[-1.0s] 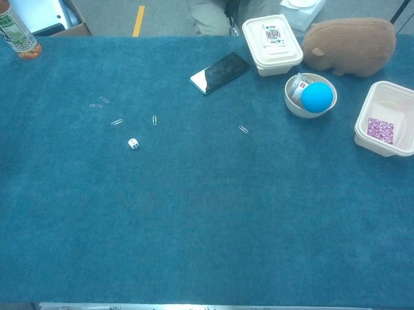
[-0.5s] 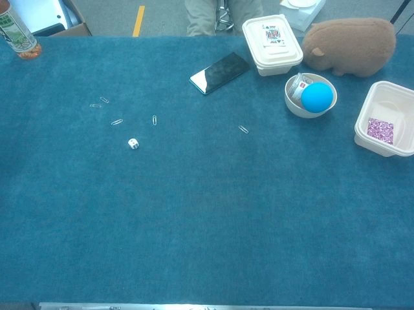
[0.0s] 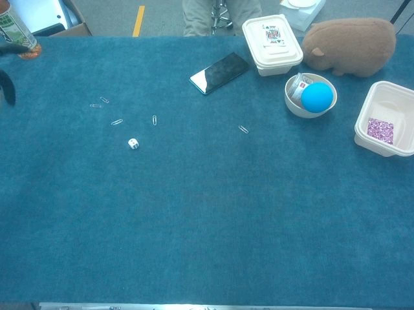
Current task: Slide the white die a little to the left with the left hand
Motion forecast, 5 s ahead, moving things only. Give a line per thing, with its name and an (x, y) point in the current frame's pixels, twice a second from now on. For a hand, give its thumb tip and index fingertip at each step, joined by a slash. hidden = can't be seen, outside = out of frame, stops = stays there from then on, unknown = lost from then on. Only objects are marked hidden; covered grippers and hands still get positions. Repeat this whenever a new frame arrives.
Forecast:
white die: (133, 143) (133, 143) (133, 143) (133, 143) (133, 143) (129, 141) (124, 139) (124, 139) (121, 138) (114, 137) (109, 137)
five-fingered robot hand: (0, 89)/(29, 49) (60, 133)/(103, 119) (96, 154)/(135, 146) (110, 155)/(145, 148) (109, 153)/(143, 146) (99, 148)/(133, 142) (96, 145)/(130, 137) (102, 146)/(135, 139) (99, 146)/(131, 139) (86, 142)/(120, 135) (73, 132)/(108, 124)

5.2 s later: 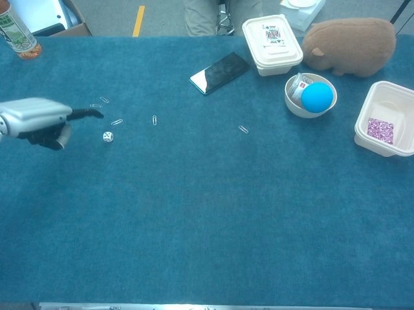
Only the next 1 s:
five-fingered robot hand: (67, 127)/(103, 117) (16, 80)/(49, 57) outside

